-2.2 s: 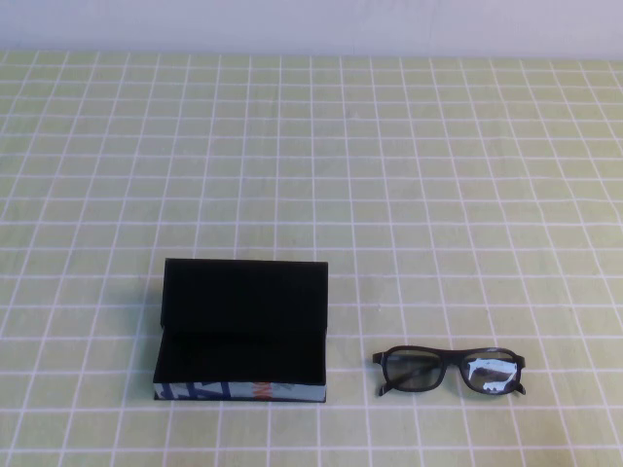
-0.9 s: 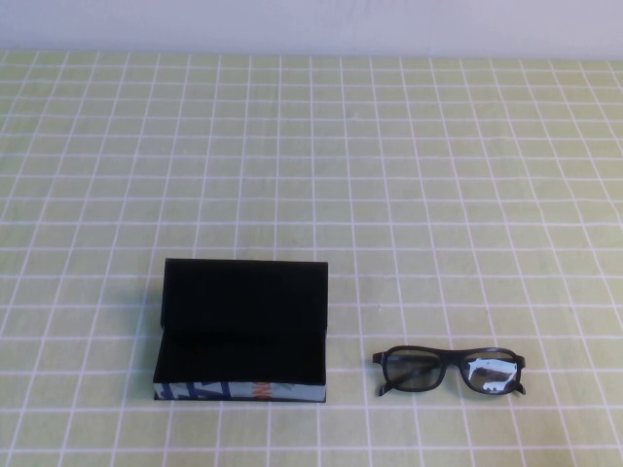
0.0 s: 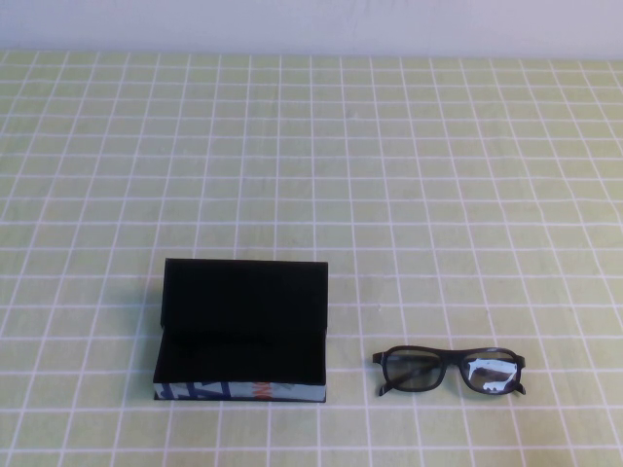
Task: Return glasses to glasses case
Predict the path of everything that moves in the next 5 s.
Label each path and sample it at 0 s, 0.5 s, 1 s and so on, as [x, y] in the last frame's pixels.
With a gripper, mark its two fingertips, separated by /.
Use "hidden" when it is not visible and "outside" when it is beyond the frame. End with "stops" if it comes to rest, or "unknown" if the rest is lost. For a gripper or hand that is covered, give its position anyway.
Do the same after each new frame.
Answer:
black-framed glasses: [449, 370] [449, 370] [449, 370] [449, 370] [449, 370] [449, 370] [449, 370] [451, 356] [452, 351] [452, 355] [446, 355]
robot's right gripper: outside outside [608, 373]/[608, 373] [532, 388]/[532, 388] [467, 427]/[467, 427] [455, 365]/[452, 339] [460, 364]/[454, 328] [453, 366]/[447, 330] [451, 375]/[446, 340] [456, 380]/[450, 346] [455, 370]/[453, 354]

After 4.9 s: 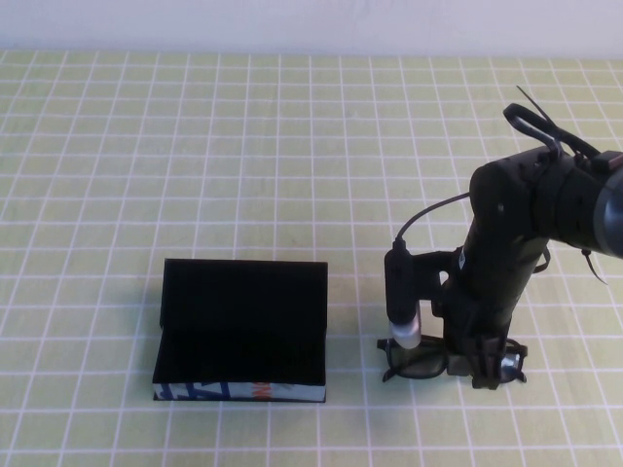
black-framed glasses: [452, 358] [423, 345] [348, 340] [254, 345] [244, 350] [245, 357] stops
robot's right gripper: [456, 373]/[452, 352] [463, 373]/[461, 366] [332, 336]/[331, 329] [244, 349]/[244, 341] [243, 357]/[243, 350] [247, 360]/[247, 352] [245, 366]/[246, 359] [240, 364]/[241, 357] [240, 368]/[240, 361] [239, 372]/[241, 356] [247, 335]/[250, 301]

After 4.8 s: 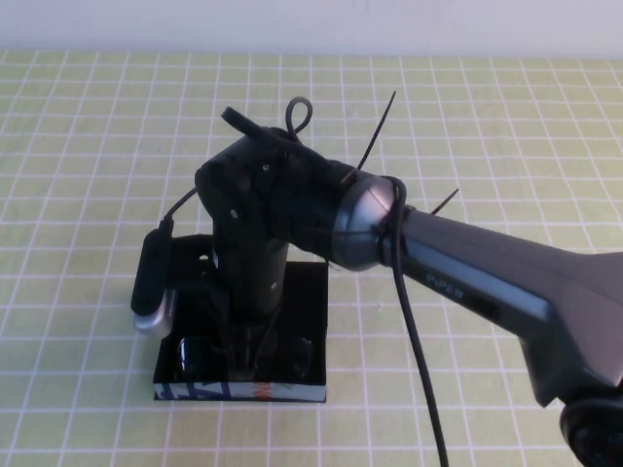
black glasses case with patterned side: [242, 330] [242, 330] [242, 330] [242, 330] [242, 330] [242, 330] [244, 329] [246, 328] [247, 328] [248, 334] [245, 348]
robot's left gripper: outside outside outside outside [100, 425]/[100, 425] [221, 420]/[221, 420] [245, 432]/[245, 432] stops
robot's right gripper: [241, 357]/[244, 324] [261, 281]/[262, 275] [289, 248]/[289, 248] [310, 230]/[310, 230] [307, 223]/[307, 223] [299, 197]/[299, 197] [287, 206]/[287, 206] [285, 232]/[285, 232] [276, 250]/[276, 250] [264, 261]/[264, 261] [245, 298]/[245, 298]

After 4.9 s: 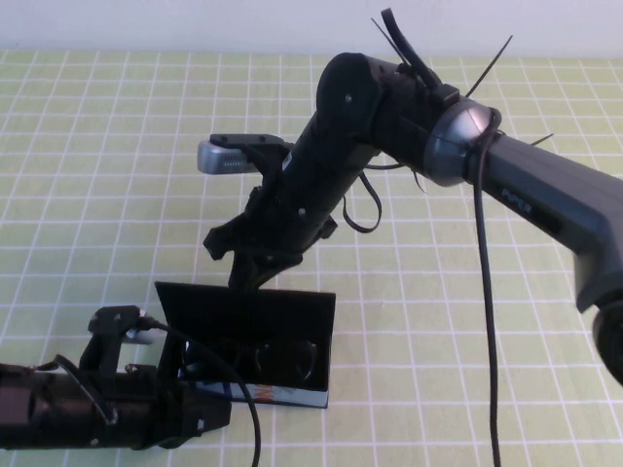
black glasses case with patterned side: [246, 344] [242, 362] stops
robot's left gripper: [247, 431]/[247, 431] [215, 425]/[215, 425] [156, 367]/[156, 367] [85, 362]/[85, 362] outside outside outside stops
robot's right gripper: [239, 287]/[239, 287] [256, 348]/[256, 348] [265, 364]/[265, 364] [267, 371]/[267, 371] [278, 312]/[278, 312] [491, 362]/[491, 362] [541, 385]/[541, 385] [519, 362]/[519, 362] outside outside outside

